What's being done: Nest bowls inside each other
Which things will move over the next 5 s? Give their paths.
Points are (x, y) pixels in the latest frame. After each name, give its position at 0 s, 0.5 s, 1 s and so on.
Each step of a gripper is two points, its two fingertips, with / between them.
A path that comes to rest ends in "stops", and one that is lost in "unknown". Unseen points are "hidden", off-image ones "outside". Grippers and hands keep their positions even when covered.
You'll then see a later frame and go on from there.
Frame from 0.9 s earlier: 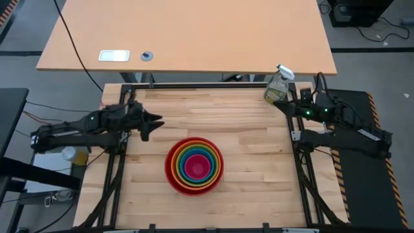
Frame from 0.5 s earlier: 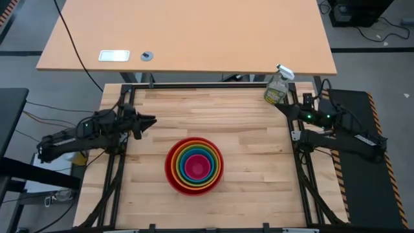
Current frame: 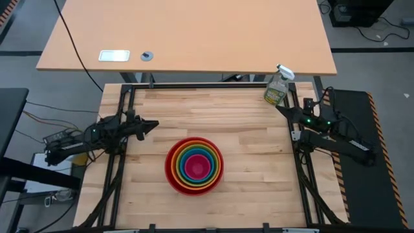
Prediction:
robot's right gripper: (276, 106)/(276, 106) (267, 112)/(267, 112) (260, 117)/(259, 117) (258, 120)/(259, 115) stops

